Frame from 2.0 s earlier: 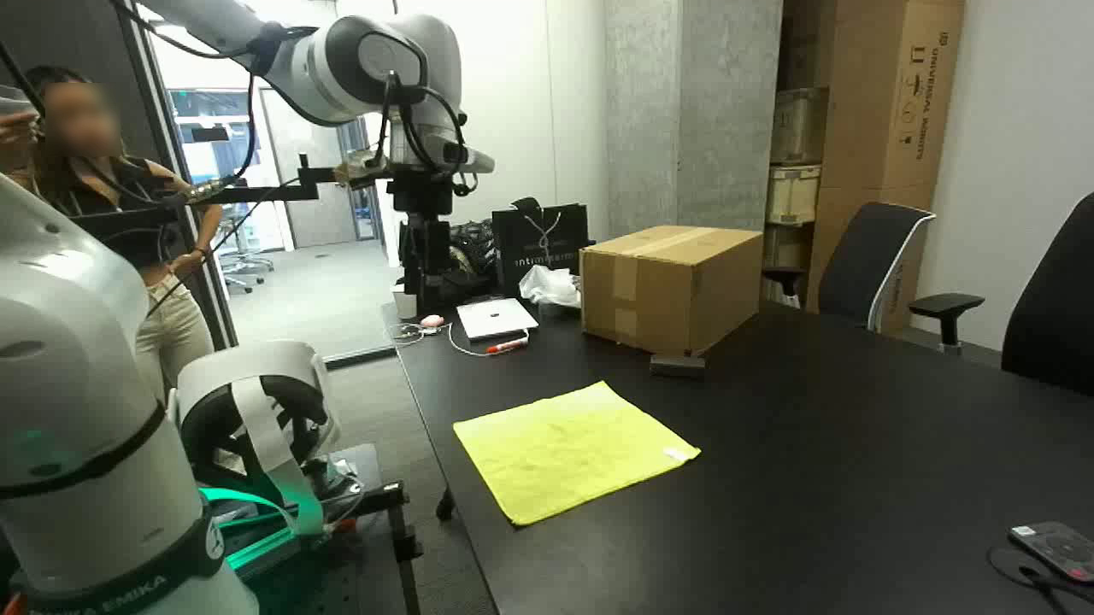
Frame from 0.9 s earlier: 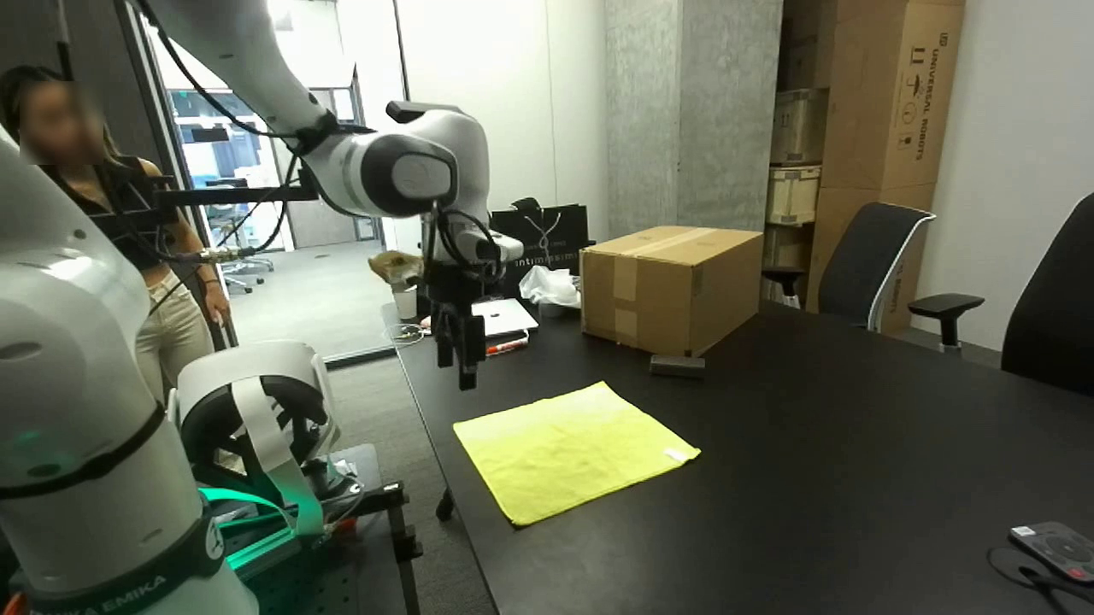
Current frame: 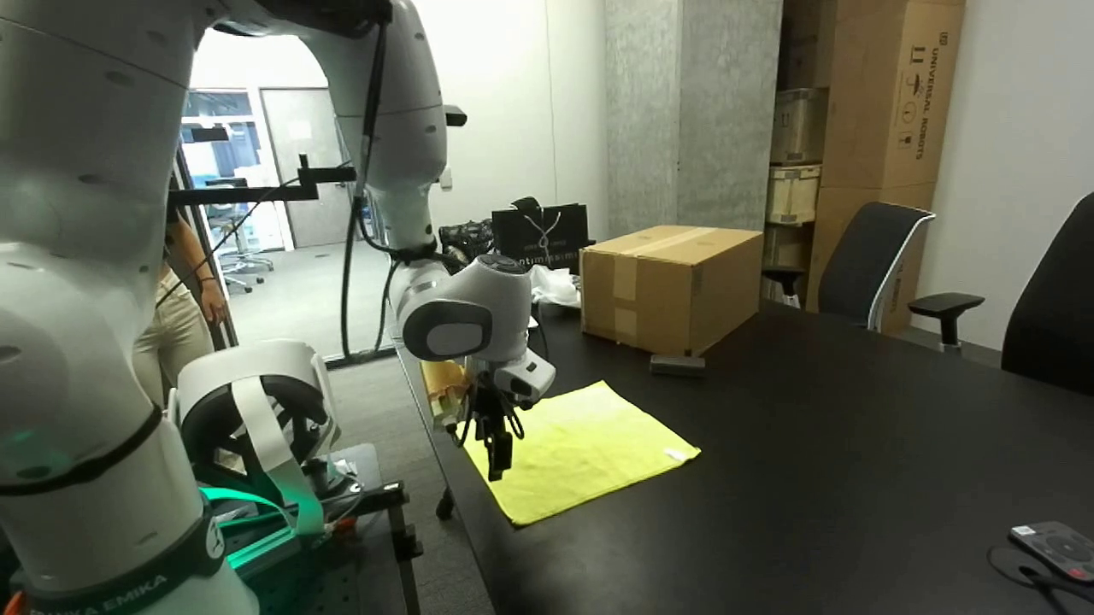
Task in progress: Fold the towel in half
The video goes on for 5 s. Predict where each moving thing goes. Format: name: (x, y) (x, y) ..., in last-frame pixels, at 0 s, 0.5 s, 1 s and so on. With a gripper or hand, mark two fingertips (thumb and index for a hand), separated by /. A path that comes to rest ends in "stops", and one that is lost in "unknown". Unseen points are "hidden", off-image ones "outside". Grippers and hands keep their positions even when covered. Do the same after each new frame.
yellow towel: (573, 449) (573, 449) (573, 449) (573, 449) (573, 449) (574, 447) (575, 445) (578, 443) (581, 440) (588, 437) (599, 432)
human hand on the right: (207, 313)/(217, 325) (203, 313)/(213, 326) (202, 312)/(212, 326) (204, 310)/(214, 324) (207, 308)/(217, 320) (207, 309)/(217, 322) (207, 309)/(217, 322) (207, 308)/(217, 321) (207, 306)/(217, 319) (206, 290)/(204, 300) (210, 280)/(218, 285)
gripper: (494, 477)/(481, 440) (503, 510)/(490, 470) (528, 531)/(512, 491) (532, 525)/(515, 485) (528, 525)/(513, 484) (528, 523)/(514, 485) (524, 504)/(518, 489) (523, 495)/(521, 491) (537, 480)/(536, 479) (575, 433)/(574, 432) (600, 405)/(599, 404)

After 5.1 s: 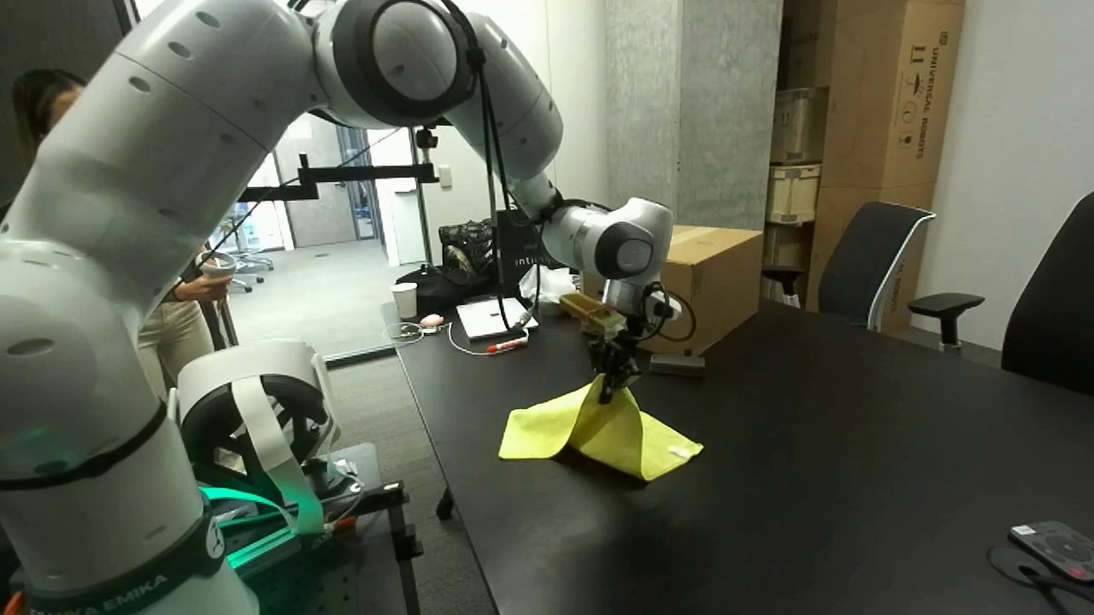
human hand on the right: (212, 280)/(227, 284) (202, 279)/(215, 284) (199, 290)/(208, 301) (197, 295)/(207, 309) (197, 296)/(207, 309) (199, 300)/(209, 314) (206, 314)/(216, 328) (212, 313)/(222, 326) stops
gripper: (605, 405)/(604, 404) (626, 410)/(625, 409) (634, 410)/(632, 402) (625, 403)/(622, 385) (564, 399)/(549, 382) (549, 410)/(522, 399) (546, 413)/(511, 410) (541, 419)/(505, 417) (548, 432)/(511, 428) (559, 437)/(521, 432) (559, 440)/(519, 434)

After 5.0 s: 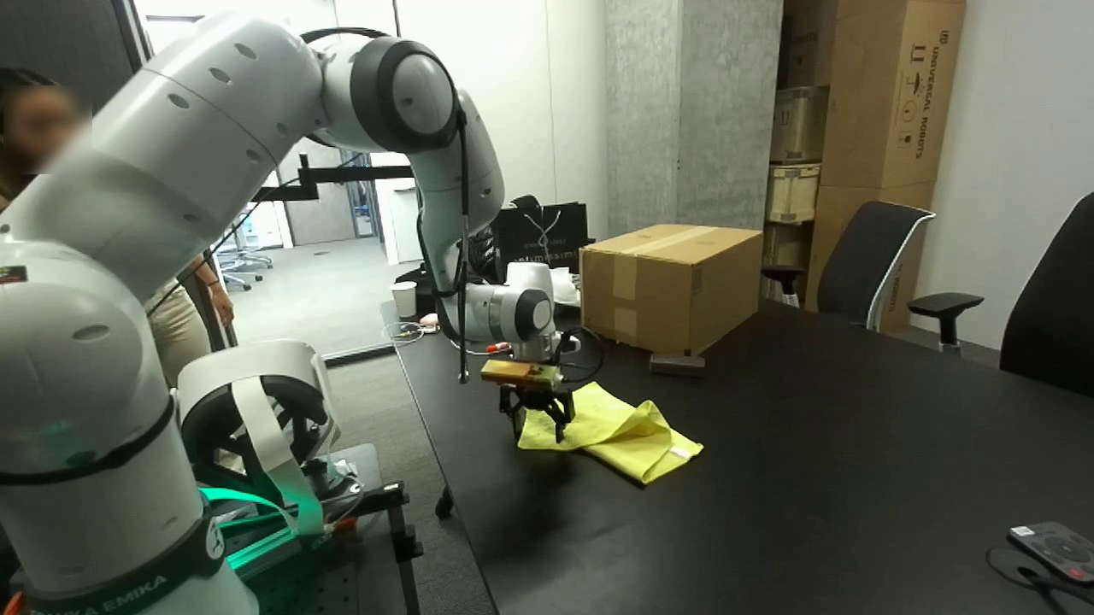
human hand on the right: (217, 311)/(227, 323) (215, 315)/(226, 327) (215, 319)/(226, 333) (220, 317)/(231, 330) (223, 314)/(233, 326) (221, 313)/(232, 326) (212, 319)/(222, 333) (210, 330)/(220, 344) stops
human hand on the left: outside outside outside (222, 248)/(238, 251) (232, 253)/(245, 257) (243, 260)/(255, 265) outside outside outside (27, 193)/(46, 202) outside
gripper: (559, 440)/(519, 434) (543, 440)/(524, 437) (536, 434)/(530, 433) (555, 403)/(549, 404) (589, 371)/(584, 373) (591, 380)/(586, 382) (612, 356)/(595, 363) (646, 362)/(607, 371) (670, 403)/(626, 407) (656, 402)/(612, 400) (621, 394)/(584, 390)

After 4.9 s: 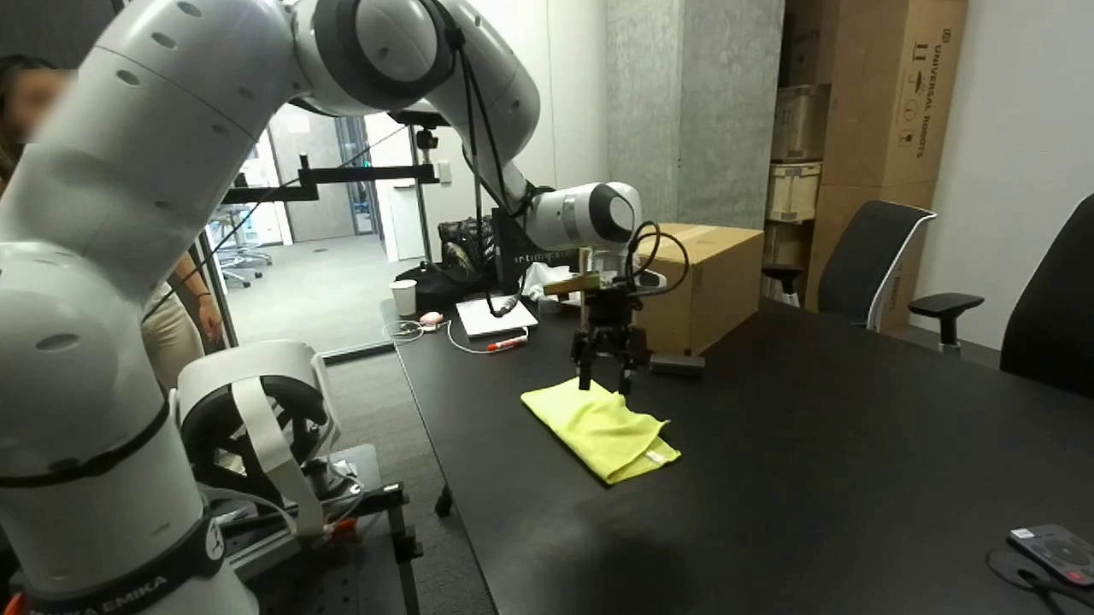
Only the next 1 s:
gripper: (627, 394)/(589, 391) (587, 392)/(556, 385) (536, 395)/(514, 385)

